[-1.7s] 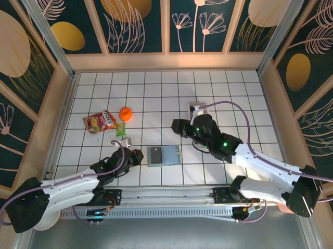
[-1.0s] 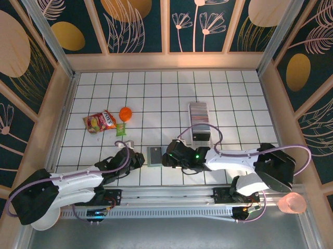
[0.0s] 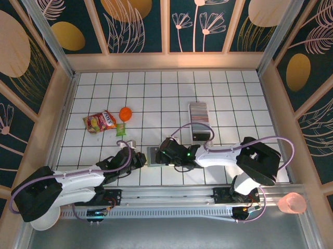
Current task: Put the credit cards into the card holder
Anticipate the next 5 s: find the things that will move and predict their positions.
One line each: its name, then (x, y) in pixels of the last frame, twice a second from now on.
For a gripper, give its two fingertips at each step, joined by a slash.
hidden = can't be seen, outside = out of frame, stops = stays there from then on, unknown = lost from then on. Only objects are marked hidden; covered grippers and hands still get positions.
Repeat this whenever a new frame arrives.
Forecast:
robot's left gripper: (145, 157)/(145, 157) (142, 154)/(142, 153) (135, 151)/(136, 150) (138, 150)/(139, 149) (143, 151)/(146, 149) (144, 151)/(150, 149) stops
robot's right gripper: (159, 158)/(168, 159) (150, 157)/(159, 158) (143, 156)/(150, 157) (151, 129)/(158, 126) (191, 132)/(194, 118) (201, 138)/(200, 123) (201, 137)/(199, 124) (201, 134)/(199, 128) (201, 132)/(200, 128) (201, 131)/(201, 129) (202, 133)/(202, 133)

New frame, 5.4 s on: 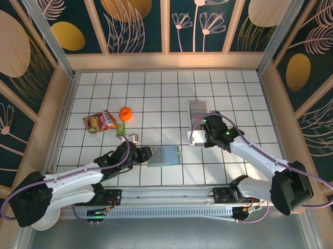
black credit card: hidden (198, 135) (173, 155) (169, 153) (166, 154) (167, 154) (168, 154) (168, 154) (166, 153) (165, 155) (163, 157)
robot's right gripper: (202, 134)/(202, 134) (186, 123)/(186, 123) (177, 156)/(177, 156) (172, 152)/(172, 152) (169, 152)/(169, 152) (167, 152)/(167, 152) (170, 151)/(170, 151) (171, 153)/(171, 153) (169, 152)/(169, 152) (168, 154)/(168, 154) (166, 157)/(166, 157)

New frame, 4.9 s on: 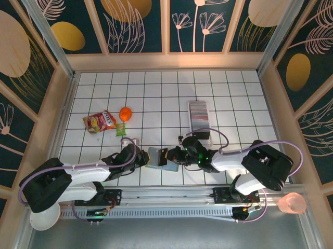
black credit card: (163, 157) (162, 156) (156, 157) (155, 156) (155, 156) (154, 156) (154, 156) (154, 156) (154, 156) (154, 156) hidden
robot's left gripper: (147, 156)/(147, 156) (147, 156)/(147, 156) (147, 156)/(147, 156) (145, 157)/(145, 157) (145, 157)/(145, 157) (145, 157)/(145, 157) (143, 155)/(145, 154) (141, 157)/(145, 156) stops
robot's right gripper: (166, 156)/(166, 156) (166, 155)/(166, 155) (160, 156)/(160, 156) (159, 155)/(159, 155) (157, 153)/(158, 154) (160, 153)/(166, 154) (165, 159)/(171, 161) (167, 160)/(173, 162) (159, 158)/(167, 159) (156, 157)/(163, 158) (151, 155)/(158, 157)

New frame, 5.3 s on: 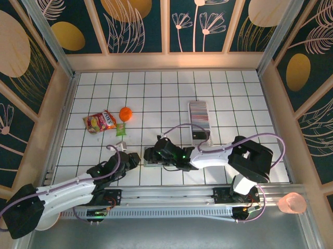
robot's left gripper: (136, 156)/(138, 155) (134, 156)/(138, 154) (138, 153)/(145, 151) (140, 156)/(148, 154) (139, 157)/(146, 155) (139, 157)/(146, 156) stops
robot's right gripper: (146, 155)/(152, 156) (151, 132)/(158, 129) (194, 130)/(199, 116) (203, 138)/(202, 125) (201, 136)/(200, 124) (200, 132)/(199, 124) (201, 130)/(200, 126) (201, 129)/(201, 127) (202, 129)/(202, 129) (202, 129)/(202, 129) (199, 112)/(199, 112)

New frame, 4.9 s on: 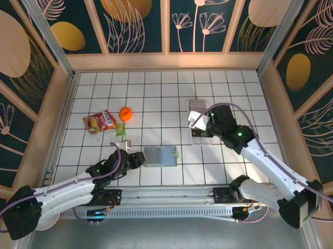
black credit card: hidden hidden (165, 150) (165, 151) (165, 152) (164, 153) (163, 154) (161, 155) stops
robot's right gripper: (199, 120)/(199, 120) (198, 116)/(198, 116) (167, 151)/(167, 151) (166, 152)/(166, 152) (166, 153)/(166, 153) (166, 153)/(166, 153) (165, 154)/(165, 154) (163, 155)/(163, 155) stops

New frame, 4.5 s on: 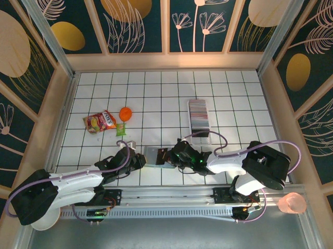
black credit card: (162, 156) (160, 156) (157, 156) (155, 156) (154, 156) (153, 156) stops
robot's right gripper: (165, 157)/(165, 157) (164, 157)/(164, 157) (162, 157)/(162, 157) (158, 156)/(160, 157) (158, 156)/(164, 158) (156, 156)/(160, 157) (155, 155)/(161, 156) (158, 154)/(159, 154) (159, 155)/(159, 155) (156, 154)/(157, 154) (167, 148)/(175, 149)

